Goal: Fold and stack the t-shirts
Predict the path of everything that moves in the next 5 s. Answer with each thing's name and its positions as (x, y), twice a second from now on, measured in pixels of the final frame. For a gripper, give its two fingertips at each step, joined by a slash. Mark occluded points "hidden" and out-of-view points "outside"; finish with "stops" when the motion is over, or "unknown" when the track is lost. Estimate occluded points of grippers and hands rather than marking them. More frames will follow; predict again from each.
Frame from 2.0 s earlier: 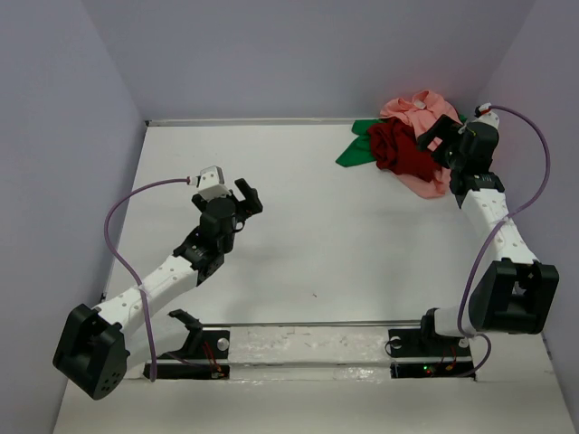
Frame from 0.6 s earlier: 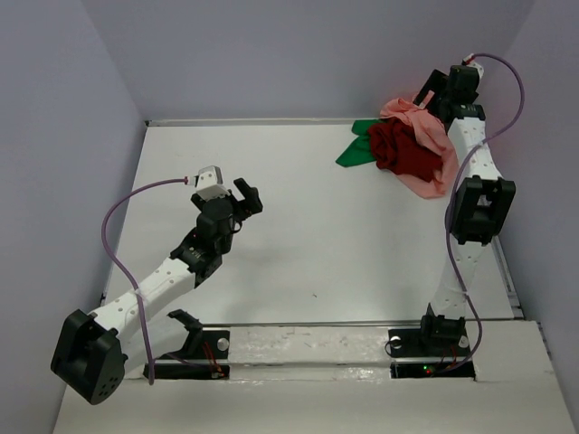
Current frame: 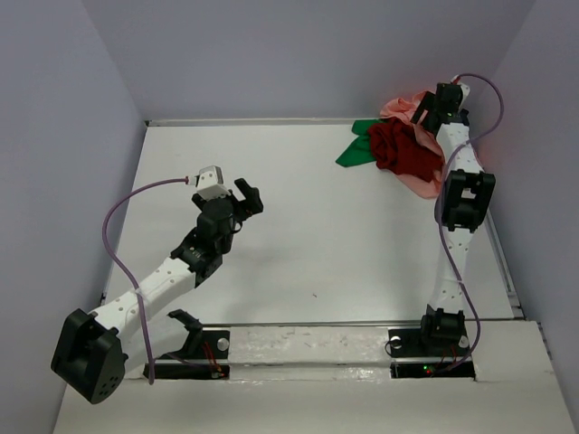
pink t-shirt: (425, 140) (425, 140) (363, 133) (323, 139) (365, 198) (331, 195) (327, 199) (334, 220) (302, 215) (297, 217) (312, 244)
dark red t-shirt: (404, 147) (404, 147) (409, 141) (412, 138) (411, 144) stops
robot's left gripper: (226, 198)/(255, 189) (227, 198)/(256, 189) (228, 198)/(257, 190) (227, 198)/(256, 189) (220, 198)/(249, 188) (217, 197)/(246, 186) (216, 196)/(245, 185) (213, 197)/(242, 185) (192, 207)/(218, 189) (194, 208)/(220, 190) (197, 209)/(223, 192)
robot's right gripper: (422, 120)/(445, 131) (433, 128)/(433, 128) (387, 100)/(387, 100) (388, 59)/(389, 58) (362, 117)/(362, 117) (338, 154)/(338, 154) (342, 146)/(342, 146) (323, 151)/(323, 151) (273, 166)/(273, 166) (314, 157)/(329, 152) (302, 207)/(325, 205)

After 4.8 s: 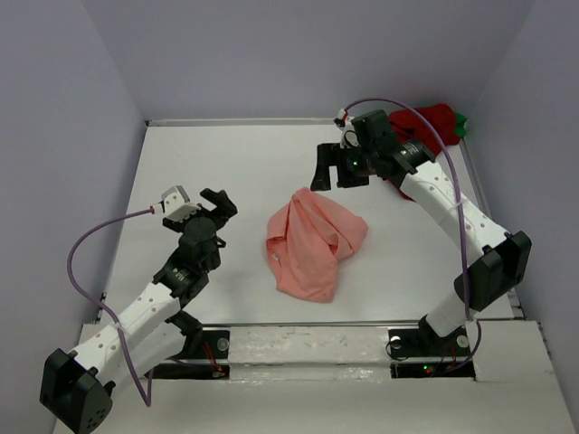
pink t-shirt: (312, 243) (312, 245) (312, 246) (312, 246) (312, 247) (310, 238) (288, 223) (303, 212) (325, 217) (328, 228) (313, 203)
robot's left gripper: (195, 208)/(221, 191) (196, 210)/(222, 193) (191, 213)/(216, 194) (191, 213)/(216, 194) (191, 213)/(216, 194) (192, 214)/(217, 195) (180, 215)/(202, 193) (187, 219)/(211, 198) (190, 217)/(214, 197) stops
robot's right gripper: (311, 187)/(336, 184) (285, 233)/(306, 230) (271, 229)/(290, 229) (268, 231)/(286, 231) (273, 236)/(284, 236) (272, 221)/(272, 221) (245, 168)/(245, 168) (292, 146)/(292, 146) (361, 130)/(361, 130) (353, 135)/(353, 135) (250, 159)/(250, 159)

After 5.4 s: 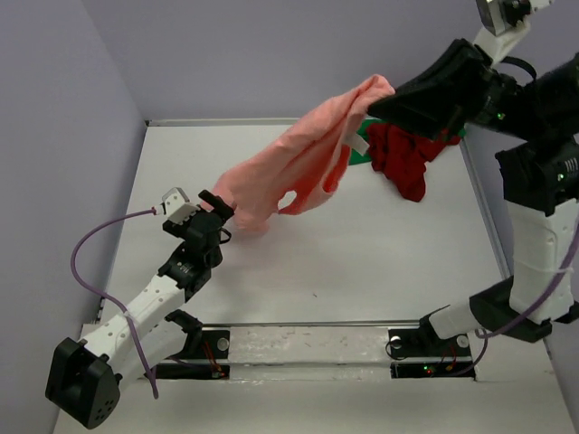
pink t-shirt: (299, 159) (297, 249) (300, 249) (304, 247) (310, 242) stops
robot's left gripper: (192, 216)/(216, 197) (192, 216)/(216, 197) (193, 215)/(218, 196) (217, 206)/(244, 194) (230, 204)/(258, 195) (241, 207)/(269, 201) (247, 207)/(275, 202) (251, 210)/(278, 206) stops
robot's right gripper: (360, 99)/(360, 99) (326, 188)/(326, 188) (362, 201)/(362, 201) (385, 181)/(385, 181) (377, 175)/(401, 177) (344, 200)/(368, 201) (326, 220)/(349, 219) (335, 224)/(338, 224) (345, 212)/(345, 212) (368, 228)/(368, 228) (369, 223)/(388, 221)

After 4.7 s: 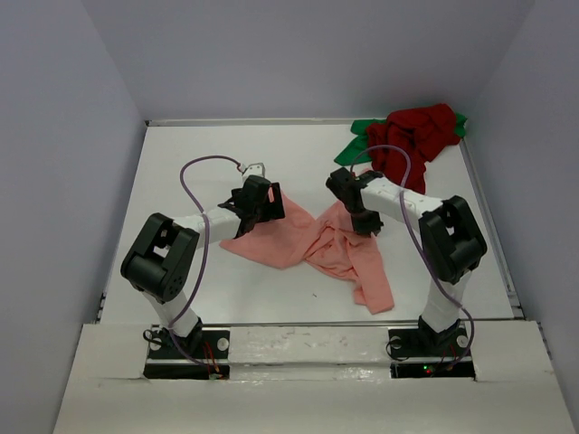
pink t-shirt: (313, 241) (313, 241) (313, 241) (313, 241) (313, 241) (313, 241) (313, 241) (313, 240) (318, 232) (331, 217) (339, 215)
robot's left gripper: (252, 213)/(279, 210) (250, 212)/(277, 209) (235, 206)/(262, 199) (235, 206)/(262, 198) (235, 206)/(262, 198) (235, 206)/(262, 198) (235, 206)/(262, 198) (237, 206)/(264, 198) (239, 206)/(266, 199) (258, 209)/(284, 206) (278, 214)/(301, 217)
robot's right gripper: (372, 233)/(378, 232) (363, 219)/(382, 217) (342, 228)/(358, 224) (334, 225)/(348, 222) (337, 221)/(343, 220) (336, 222)/(345, 219) (341, 224)/(341, 224) (330, 195)/(330, 195) (349, 149)/(349, 149) (378, 115)/(378, 115) (392, 114)/(392, 114)

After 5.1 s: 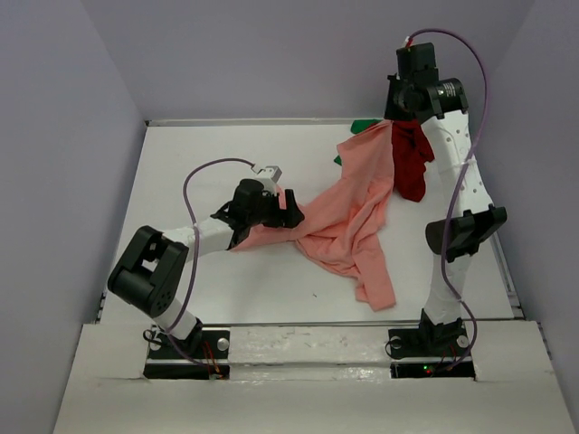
robot's left gripper: (278, 214)/(302, 217) (275, 209)/(299, 212) (235, 201)/(264, 198) (226, 183)/(259, 181) (230, 187)/(258, 202) (226, 197)/(250, 218) (223, 207)/(245, 228) (223, 222)/(240, 238) (226, 226)/(242, 242) (228, 233)/(242, 245) (229, 235)/(240, 246)

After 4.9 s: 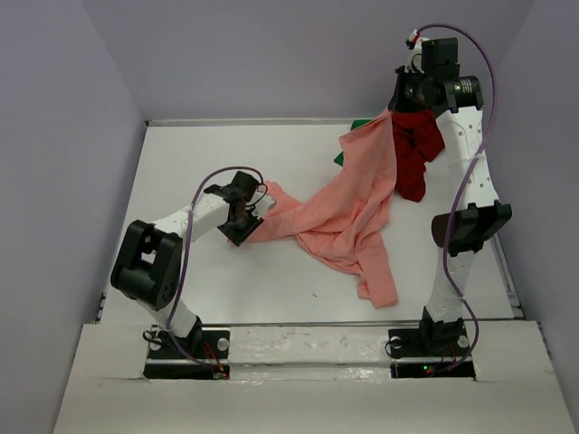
pink t-shirt: (338, 210) (338, 210) (338, 210) (340, 209) (337, 202) (329, 197) (316, 208) (309, 261) (314, 326) (309, 318) (291, 271)
robot's left gripper: (230, 238)/(239, 246) (226, 232)/(239, 244) (229, 235)/(236, 242) (234, 231)/(234, 231) (228, 185)/(228, 185) (202, 163)/(202, 163) (162, 155)/(162, 155) (111, 182)/(111, 182) (57, 231)/(57, 231) (70, 210)/(70, 210) (135, 188)/(135, 188)
robot's right gripper: (391, 105)/(391, 105) (391, 105)/(391, 105) (391, 105)/(391, 105) (392, 106)/(392, 106) (393, 100)/(393, 100) (399, 95)/(399, 95) (422, 129)/(422, 129) (491, 224)/(491, 224) (575, 314)/(575, 314) (570, 232)/(570, 232) (440, 170)/(440, 170)

